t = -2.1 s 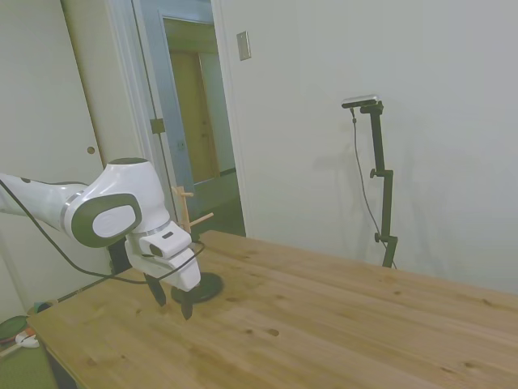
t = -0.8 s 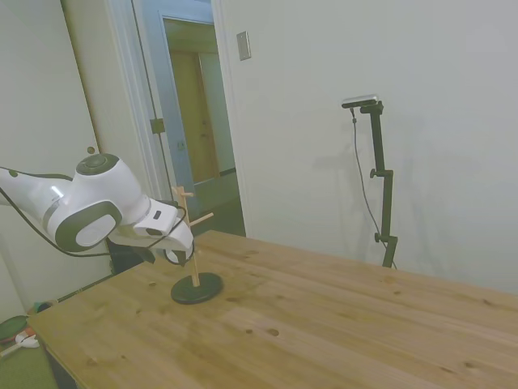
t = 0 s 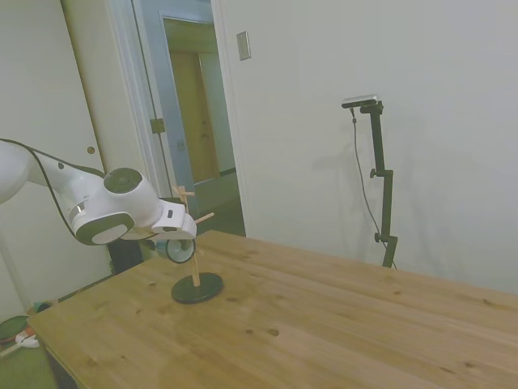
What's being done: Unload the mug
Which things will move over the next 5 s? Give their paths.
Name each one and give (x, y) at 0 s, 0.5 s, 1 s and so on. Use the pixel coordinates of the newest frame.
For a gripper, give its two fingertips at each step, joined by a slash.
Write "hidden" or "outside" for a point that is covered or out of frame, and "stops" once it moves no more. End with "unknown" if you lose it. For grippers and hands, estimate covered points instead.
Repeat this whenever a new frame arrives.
blue mug: (176, 244) (175, 244) (175, 245) (172, 246) (168, 245) (169, 243) (168, 239) (163, 238) (155, 238) (146, 238) (141, 237)
gripper: (183, 248)/(155, 248) (180, 249)/(153, 249) (171, 252)/(143, 251) (163, 254)/(144, 253) (159, 254)/(151, 253) (158, 250)/(158, 250) (159, 245)/(159, 245) (154, 244)/(154, 244) (143, 246)/(143, 246) (134, 246)/(134, 246) (128, 245)/(128, 245)

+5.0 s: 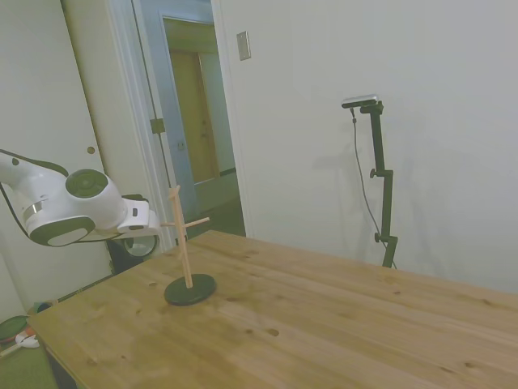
blue mug: (141, 237) (134, 237) (134, 236) (134, 236) (129, 238) (126, 243) (126, 253) (120, 261) (124, 268) (169, 280) (219, 295)
wooden mug tree: (186, 253) (181, 254) (175, 254) stops
gripper: (128, 245)/(128, 245) (122, 246)/(122, 246) (123, 245)/(123, 245) (124, 243)/(124, 243) (116, 244)/(116, 244) (112, 246)/(112, 246) (114, 258)/(114, 258) (104, 266)/(104, 266) (104, 272)/(104, 272) (153, 280)/(153, 280) (211, 296)/(211, 296)

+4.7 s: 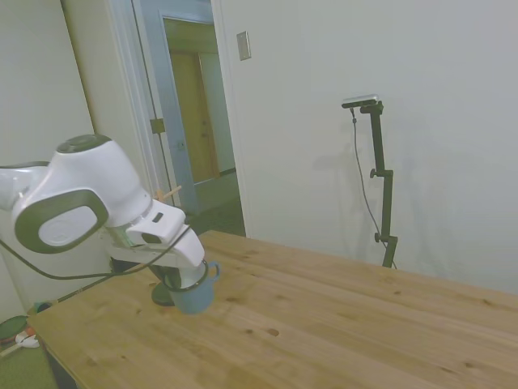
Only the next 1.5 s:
blue mug: (191, 286) (237, 301) (251, 317) (252, 325)
gripper: (178, 288)/(178, 288) (224, 302)/(224, 302) (237, 316)/(236, 316) (237, 320)/(237, 320)

